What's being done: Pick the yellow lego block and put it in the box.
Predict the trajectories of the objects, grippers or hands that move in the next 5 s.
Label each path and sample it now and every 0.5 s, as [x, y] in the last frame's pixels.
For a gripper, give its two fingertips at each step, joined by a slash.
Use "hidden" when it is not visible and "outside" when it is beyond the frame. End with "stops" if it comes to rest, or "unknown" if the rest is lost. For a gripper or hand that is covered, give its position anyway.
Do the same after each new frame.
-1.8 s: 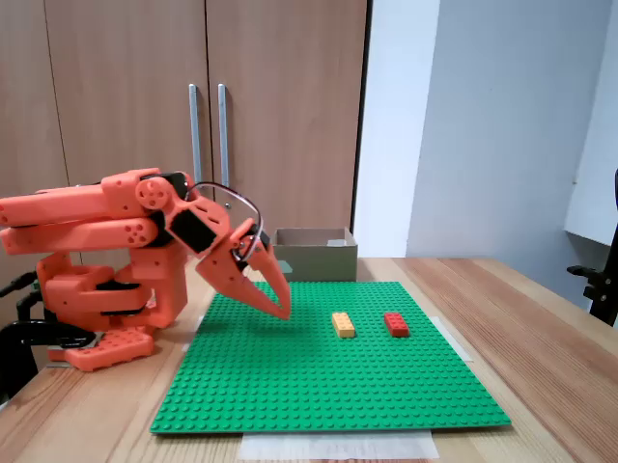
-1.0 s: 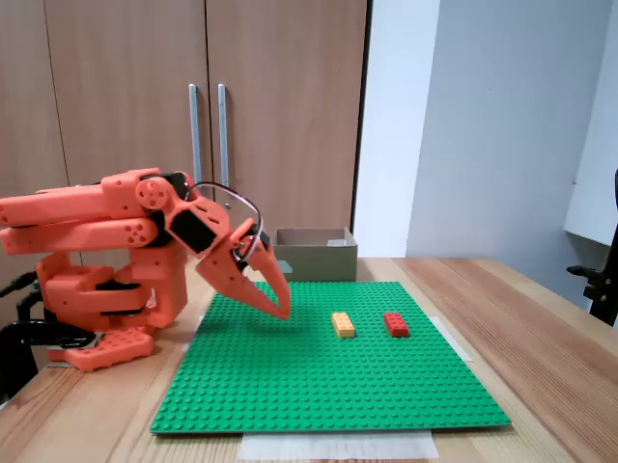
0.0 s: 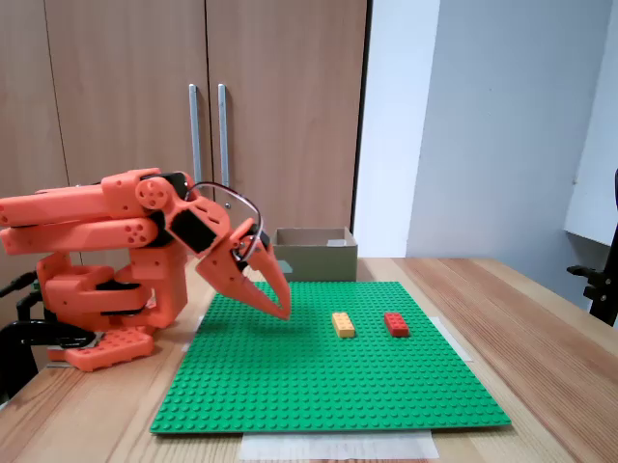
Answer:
gripper: [282, 325]/[282, 325] [282, 325]/[282, 325] [282, 325]/[282, 325] [282, 325]/[282, 325] [282, 325]/[282, 325] [282, 325]/[282, 325] [275, 328]/[275, 328] [282, 291]/[282, 291] [310, 262]/[310, 262] [343, 274]/[367, 272] [364, 283]/[406, 280]

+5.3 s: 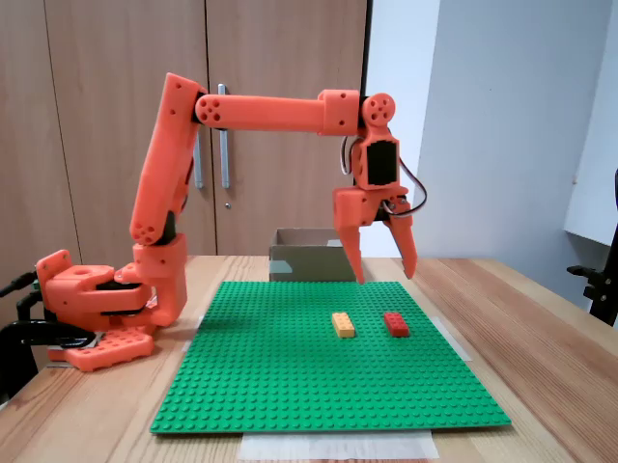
yellow lego block: [343, 325] [343, 325] [343, 325] [343, 325] [343, 325] [343, 325] [343, 325] [343, 325] [345, 319] [354, 272] [344, 202]
gripper: [366, 285]/[411, 282] [337, 294]/[382, 295] [313, 299]/[359, 300] [315, 319]/[360, 317] [322, 327]/[364, 323] [326, 329]/[364, 325] [329, 332]/[359, 329] [336, 333]/[351, 331] [331, 332]/[344, 331] [354, 283]/[367, 280] [337, 199]/[347, 194]

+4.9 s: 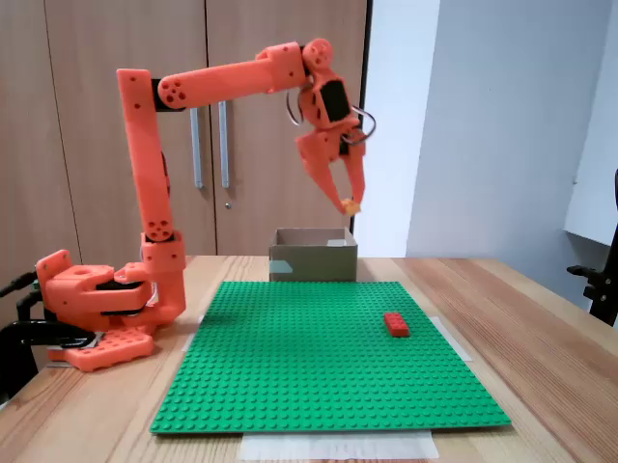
yellow lego block: [351, 206] [319, 184] [315, 191] [308, 216] [310, 230] hidden hidden hidden hidden hidden hidden
gripper: [346, 211]/[357, 207] [307, 183]/[315, 179] [310, 193]/[316, 188] [303, 226]/[309, 221] [304, 235]/[310, 230] [309, 246]/[315, 243] [309, 268]/[315, 265] [311, 268]/[322, 262] [311, 258]/[326, 249] [311, 215]/[315, 208] [328, 187]/[328, 187]

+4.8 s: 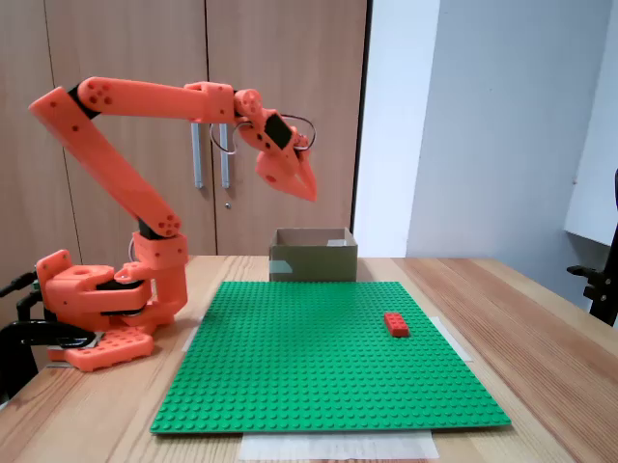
gripper: [313, 199]/[313, 198] [345, 186]/[345, 186] [326, 230]/[326, 230] [319, 284]/[319, 284] [311, 313]/[311, 313] [306, 319]/[306, 319] [304, 319]/[304, 319] [298, 320]/[298, 320] [291, 324]/[291, 324] stops

